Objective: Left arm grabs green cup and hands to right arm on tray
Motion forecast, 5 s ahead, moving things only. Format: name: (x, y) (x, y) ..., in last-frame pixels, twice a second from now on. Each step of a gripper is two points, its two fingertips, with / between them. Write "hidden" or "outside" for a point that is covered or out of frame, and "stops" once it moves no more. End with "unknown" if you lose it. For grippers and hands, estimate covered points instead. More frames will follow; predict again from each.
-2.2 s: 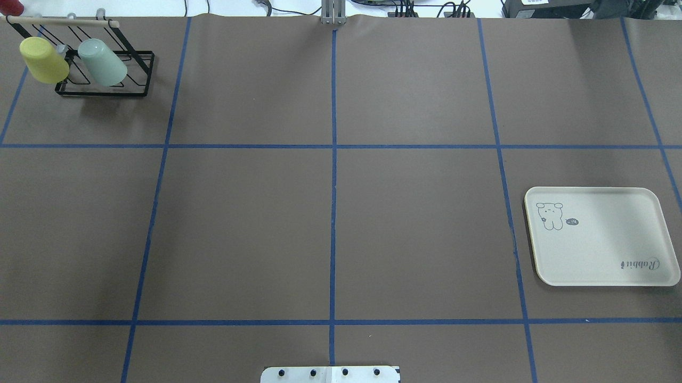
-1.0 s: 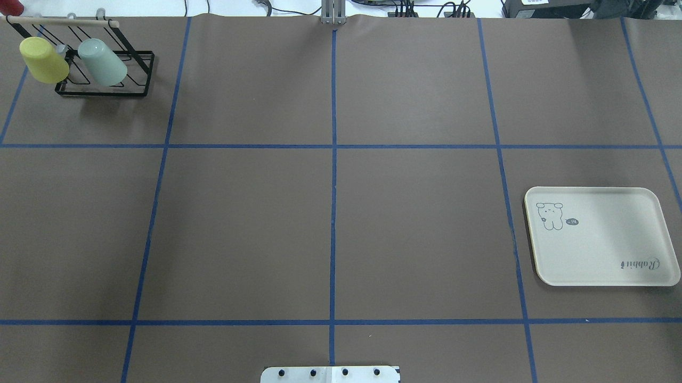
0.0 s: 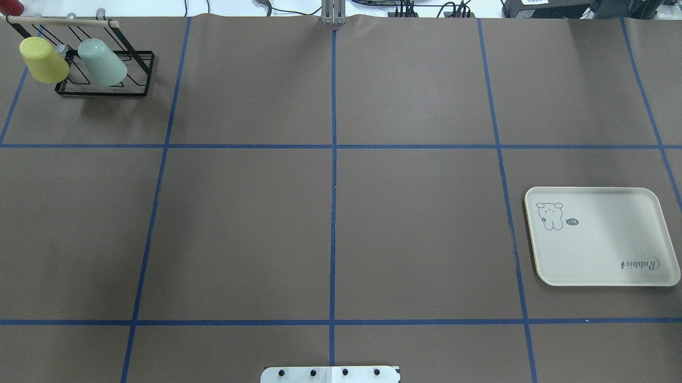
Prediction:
robot's left gripper: outside outside outside (9, 103)/(52, 108) (52, 74)/(93, 78) (69, 63)/(108, 67) (75, 60)/(115, 64) (79, 61)/(117, 65) (79, 61)/(116, 65) (78, 58)/(114, 63) (85, 57)/(113, 60)

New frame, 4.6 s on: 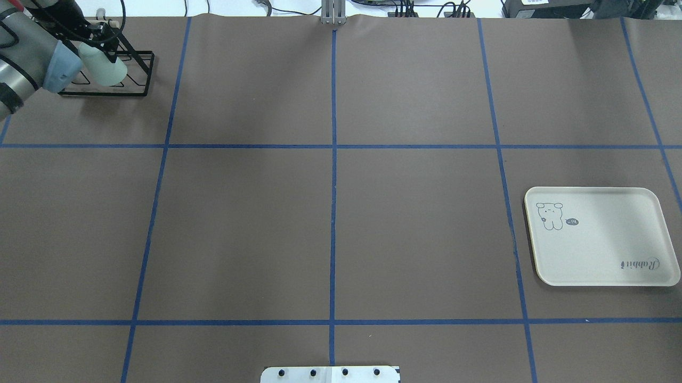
pale green cup: (102, 62) (102, 60) (90, 55) (89, 53) (159, 73) (230, 92) (278, 96) (316, 94) (354, 91) (350, 96) (327, 99)
robot's left gripper: (78, 58)/(115, 62) (84, 54)/(112, 58) (66, 37)/(95, 39) (45, 44)/(76, 46) (76, 47)/(107, 43) (193, 89)/(223, 74) (269, 116)/(298, 91) (322, 128)/(348, 97) (348, 113)/(366, 74) (330, 119)/(338, 74) (314, 126)/(314, 77)
robot's right gripper: outside outside outside outside (681, 146)/outside (626, 125)/(655, 123) (556, 110)/(587, 116) (488, 91)/(522, 104) (442, 85)/(474, 107) (427, 89)/(451, 120) (412, 98)/(421, 138)

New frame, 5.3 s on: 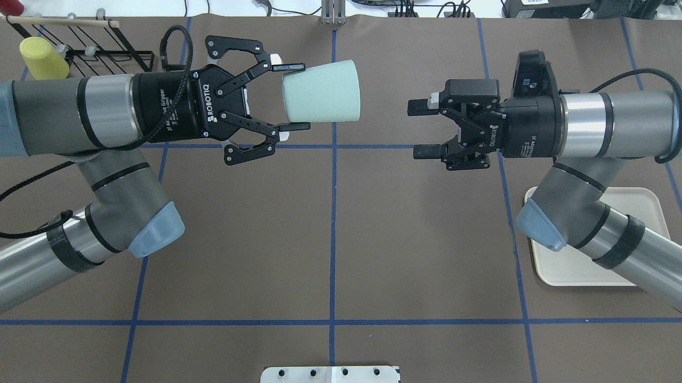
pale green cup: (322, 93) (328, 100) (345, 126) (352, 135) (358, 138) (365, 139) (369, 140) (377, 144) (397, 146) (436, 134) (475, 123)
robot's left gripper: (312, 121)/(307, 70) (324, 140)/(321, 88) (335, 158)/(333, 107) (339, 161)/(337, 108) (343, 167)/(342, 113) (353, 167)/(350, 113) (356, 168)/(354, 114) (356, 171)/(353, 111) (346, 173)/(341, 96) (321, 119)/(315, 43) (292, 104)/(302, 41)
robot's right gripper: (407, 109)/(412, 150) (396, 120)/(399, 161) (384, 129)/(386, 169) (373, 139)/(375, 176) (373, 140)/(372, 173) (373, 148)/(371, 173) (372, 157)/(371, 169) (381, 164)/(381, 166) (398, 166)/(398, 168) (438, 152)/(437, 154) (506, 127)/(506, 128)

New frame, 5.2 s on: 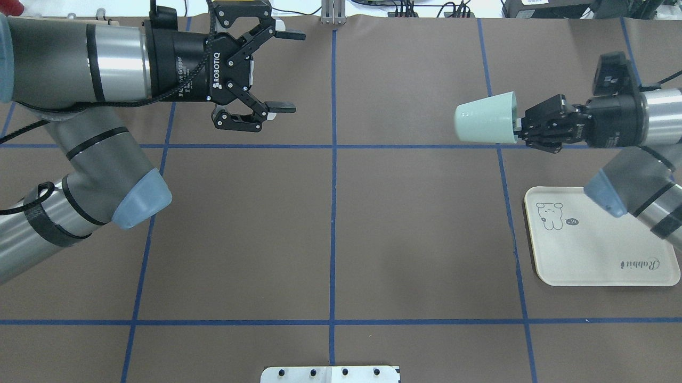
pale green cup: (487, 119) (549, 105) (611, 91) (625, 98) (624, 123) (634, 175) (634, 200) (624, 224) (620, 230) stops
robot's left gripper: (279, 102)/(292, 44) (252, 104)/(266, 51) (245, 104)/(259, 52) (206, 111)/(224, 69) (179, 127)/(208, 100) (148, 136)/(184, 119) (140, 140)/(179, 125) (142, 140)/(180, 125) (141, 141)/(181, 125) (142, 141)/(181, 125) (135, 134)/(174, 119)
robot's right gripper: (535, 118)/(536, 119) (605, 108)/(606, 109) (633, 95)/(634, 96) (636, 107)/(638, 107) (638, 124)/(640, 124) (645, 177)/(647, 177) (640, 206)/(641, 206) (634, 225)/(635, 224) (630, 228)/(631, 227) (622, 230)/(632, 226) (629, 212)/(661, 199)

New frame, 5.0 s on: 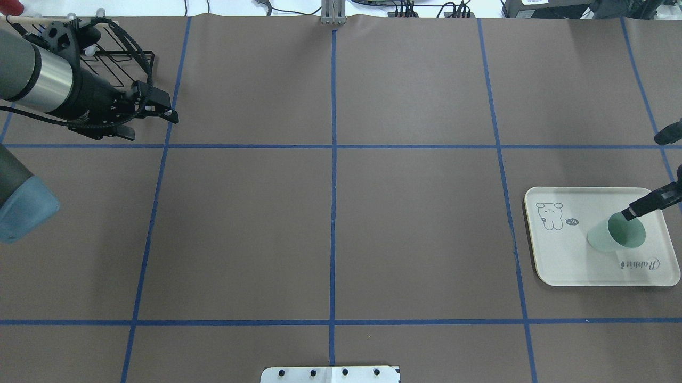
robot's left gripper: (133, 133)/(173, 118) (38, 127)/(82, 126) outside outside outside outside outside outside stops
robot's right gripper: (631, 210)/(663, 197) (675, 171)/outside outside outside outside outside outside stops

